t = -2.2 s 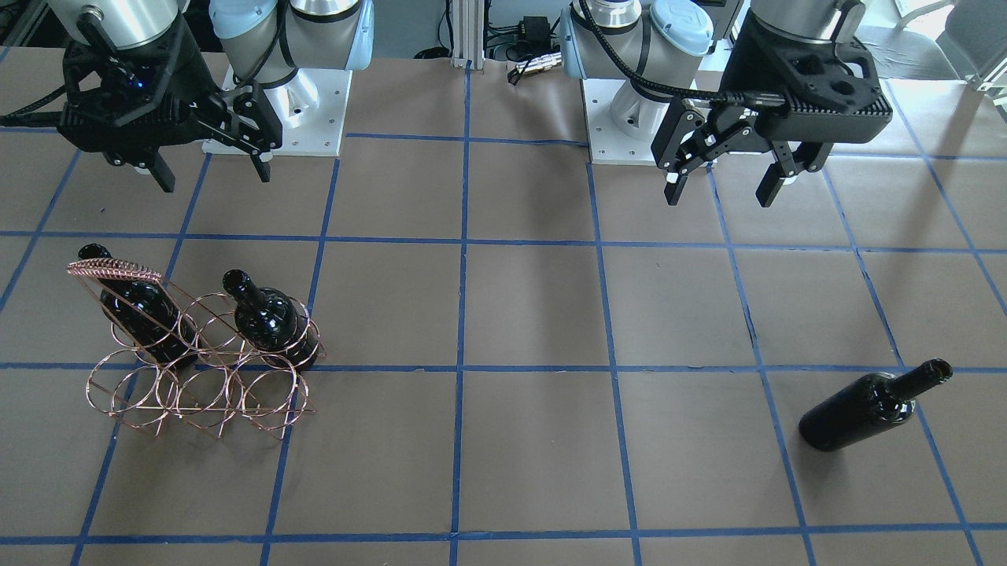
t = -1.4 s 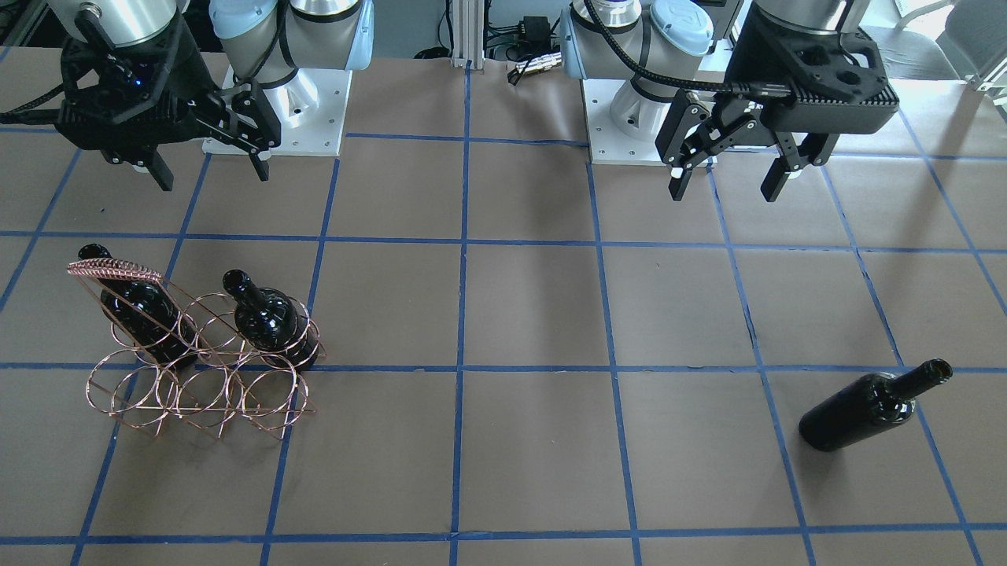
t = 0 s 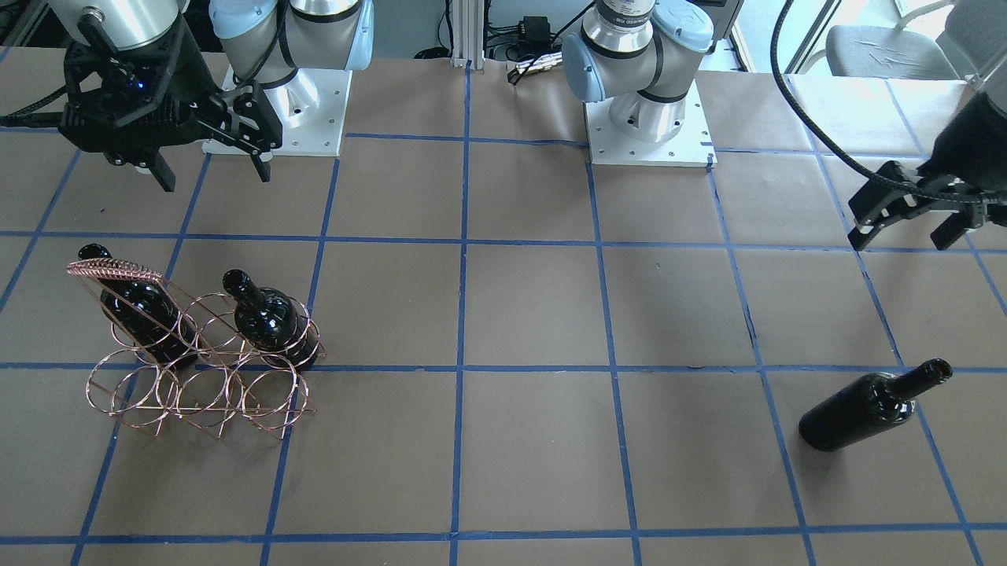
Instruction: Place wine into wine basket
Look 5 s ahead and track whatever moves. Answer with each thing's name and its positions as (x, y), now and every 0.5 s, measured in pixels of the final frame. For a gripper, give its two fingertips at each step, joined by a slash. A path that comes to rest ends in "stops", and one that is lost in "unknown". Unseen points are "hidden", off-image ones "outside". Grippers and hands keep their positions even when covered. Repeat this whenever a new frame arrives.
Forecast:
black wine bottle: (867, 407) (867, 407) (867, 407) (867, 407) (868, 407) (870, 407) (878, 403) (886, 398) (886, 379) (839, 368) (775, 350)
robot's left gripper: (935, 243)/(854, 243) (970, 330)/(891, 320) (963, 376)/(890, 365) (950, 392)/(879, 381) (944, 388)/(876, 377) (923, 386)/(894, 382) (929, 383)/(904, 379) (939, 374)/(913, 370) (943, 354)/(916, 349) (899, 337)/(871, 333) (825, 327)/(798, 324)

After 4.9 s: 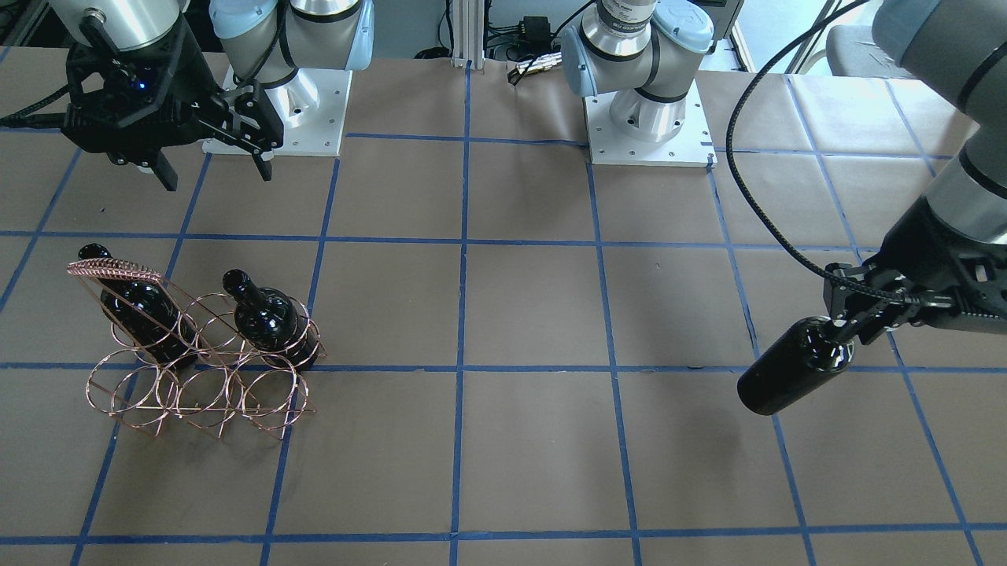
black wine bottle: (802, 360) (701, 323) (600, 287) (520, 257) stops
robot's left gripper: (849, 331)/(821, 328) (749, 304)/(724, 303) (616, 254)/(593, 257) (541, 215)/(519, 217) (541, 211)/(519, 214) (539, 213)/(517, 216) (538, 213)/(516, 215) (563, 209)/(506, 215) (632, 216)/(557, 226) (712, 191)/(629, 193) (744, 184)/(659, 178)
robot's right gripper: (267, 171)/(178, 180) (265, 171)/(177, 179) (265, 171)/(176, 179) (266, 170)/(177, 179) (265, 170)/(176, 179) (265, 171)/(176, 179) (265, 171)/(176, 179) (265, 170)/(176, 179) (263, 163)/(173, 171) (257, 124)/(162, 131) (299, 131)/(210, 140)

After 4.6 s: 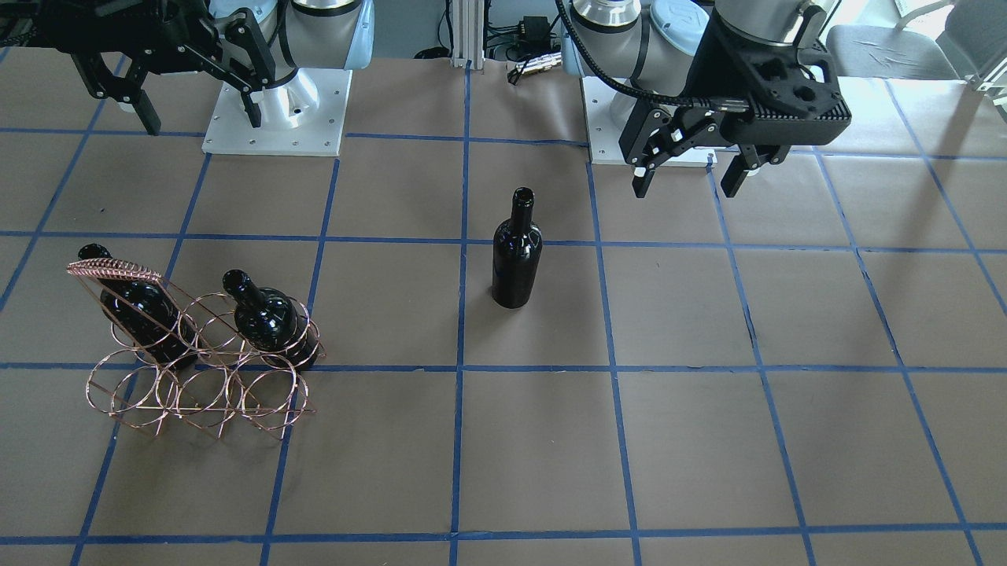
robot's left gripper: (721, 189)/(638, 189) (746, 182)/(661, 176) (747, 169)/(662, 163) (745, 164)/(661, 158) (751, 161)/(666, 156) (752, 157)/(667, 153) (752, 154)/(667, 150) (750, 152)/(665, 148) stops
robot's right gripper: (258, 123)/(162, 130) (318, 133)/(231, 141) (408, 133)/(328, 138) (455, 134)/(378, 138) (463, 134)/(388, 136) (462, 135)/(388, 137) (460, 135)/(388, 137) (459, 135)/(386, 137) (458, 135)/(385, 137) (453, 137)/(381, 139) (448, 139)/(377, 139)

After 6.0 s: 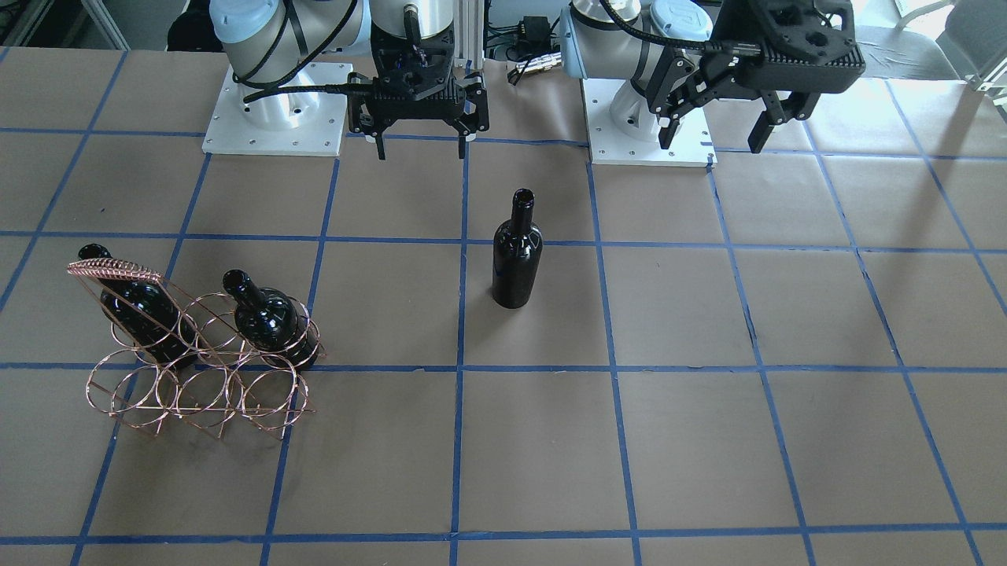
robot's right gripper: (454, 146)/(383, 145) (466, 154)/(396, 149) (491, 169)/(424, 162) (529, 186)/(464, 182) (537, 198)/(473, 194) (536, 200)/(479, 197) (533, 201)/(488, 199) (531, 201)/(490, 199) (523, 200)/(489, 199) (513, 198)/(492, 197) (511, 193)/(490, 192)

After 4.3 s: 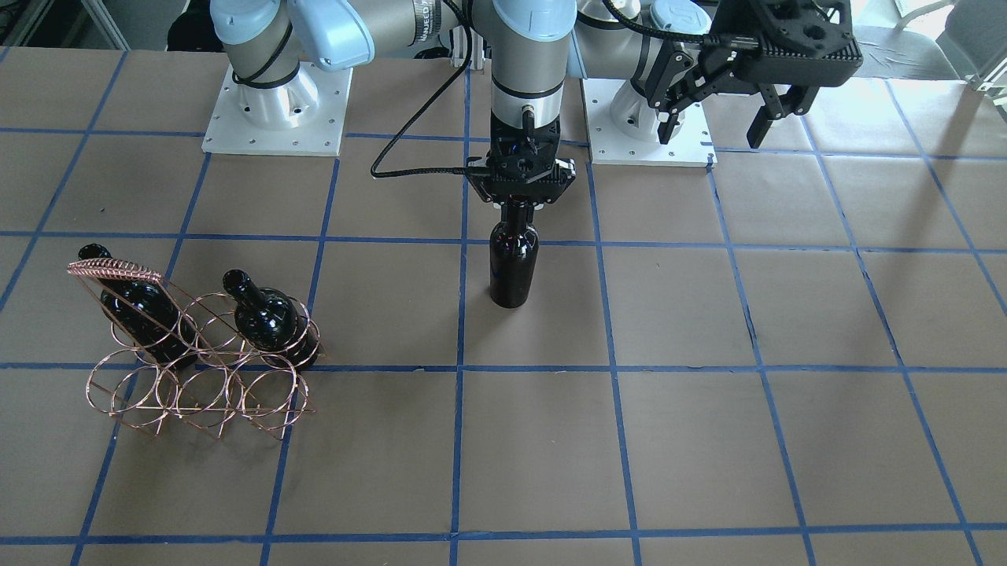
black wine bottle: (513, 255) (510, 250) (507, 246) (502, 243) (463, 239) (384, 235) (288, 231) (196, 228) (182, 251) (171, 272) (178, 276)
robot's left gripper: (749, 138)/(665, 134) (749, 138)/(665, 134) (749, 138)/(665, 134) (749, 138)/(665, 134) (749, 138)/(665, 134) (749, 137)/(665, 134) (749, 137)/(665, 133) (750, 137)/(666, 133) (750, 139)/(666, 135) (748, 146)/(665, 142) (751, 160)/(669, 157)
robot's right gripper: (518, 200)/(492, 199) (512, 194)/(491, 193) (511, 192)/(490, 191) (508, 190)/(486, 189) (478, 184)/(455, 183) (363, 166)/(337, 165) (218, 138)/(187, 137) (177, 174)/(146, 174) (150, 209)/(118, 209) (143, 219)/(112, 219) (149, 223)/(119, 222)

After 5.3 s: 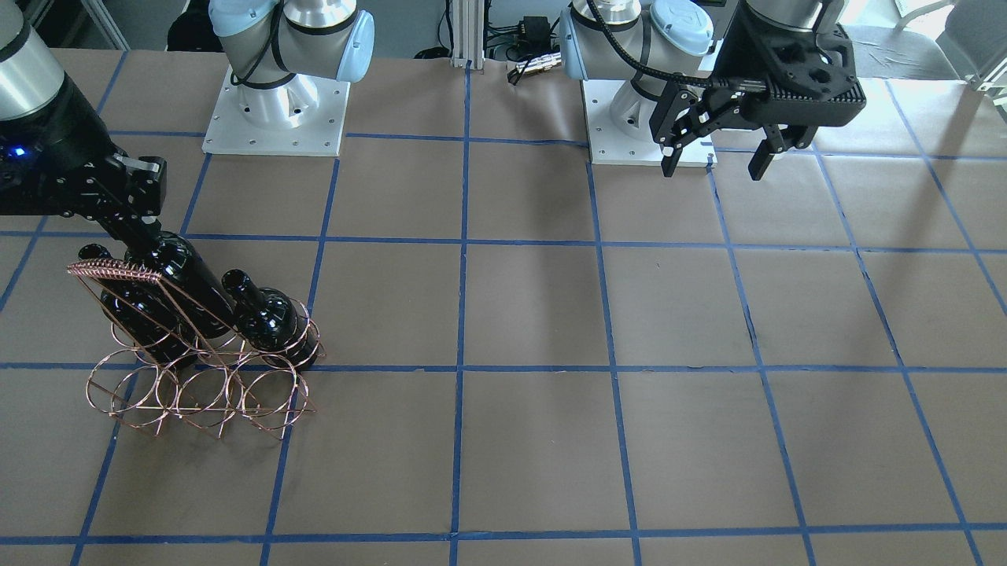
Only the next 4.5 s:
black wine bottle: (182, 278) (185, 282) (188, 285) (195, 294) (203, 303) stops
robot's left gripper: (751, 169)/(669, 166) (757, 172)/(674, 169) (759, 175)/(676, 173) (739, 179)/(658, 168) (780, 204)/(694, 196) (807, 222)/(717, 218) (792, 234)/(707, 229) (784, 225)/(700, 220) (745, 223)/(666, 216) (737, 227)/(660, 220)
robot's right gripper: (153, 223)/(122, 223) (155, 224)/(124, 224) (159, 228)/(129, 229) (168, 238)/(140, 238) (182, 250)/(155, 250) (187, 252)/(161, 252) (196, 250)/(160, 250) (211, 242)/(138, 241) (268, 192)/(184, 190) (268, 155)/(179, 153)

